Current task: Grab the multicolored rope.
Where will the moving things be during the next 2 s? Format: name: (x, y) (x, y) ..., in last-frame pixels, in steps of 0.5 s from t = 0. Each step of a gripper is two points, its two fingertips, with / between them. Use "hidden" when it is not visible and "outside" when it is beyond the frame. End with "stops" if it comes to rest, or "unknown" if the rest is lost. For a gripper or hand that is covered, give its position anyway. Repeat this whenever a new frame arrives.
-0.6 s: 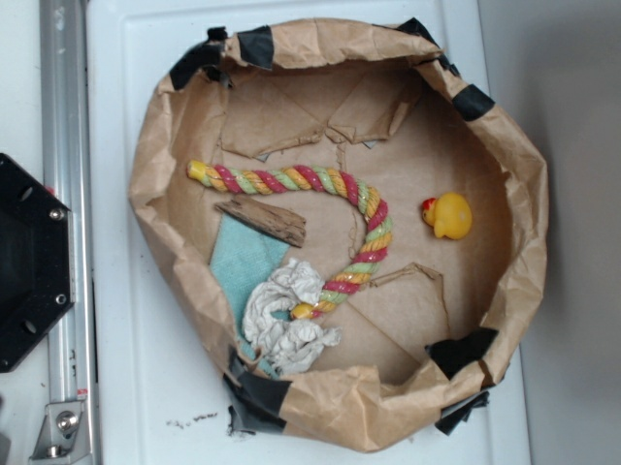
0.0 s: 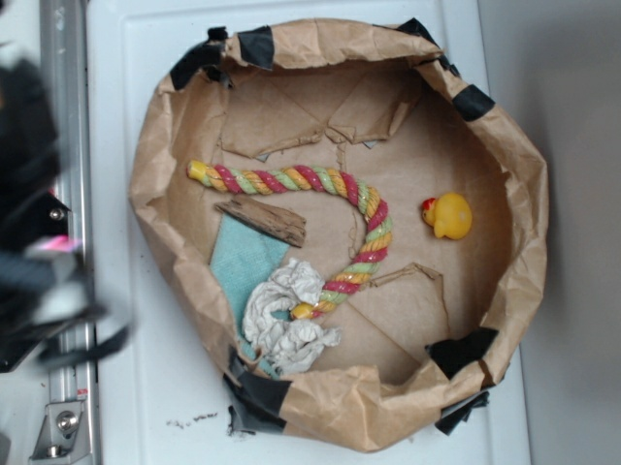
multicolored rope: (316, 219) (316, 219) (316, 219) (331, 210) (345, 201)
black robot gripper: outside (283, 145)/(355, 155) (315, 196)/(357, 159) (357, 177)/(376, 157) (381, 164)/(401, 145)

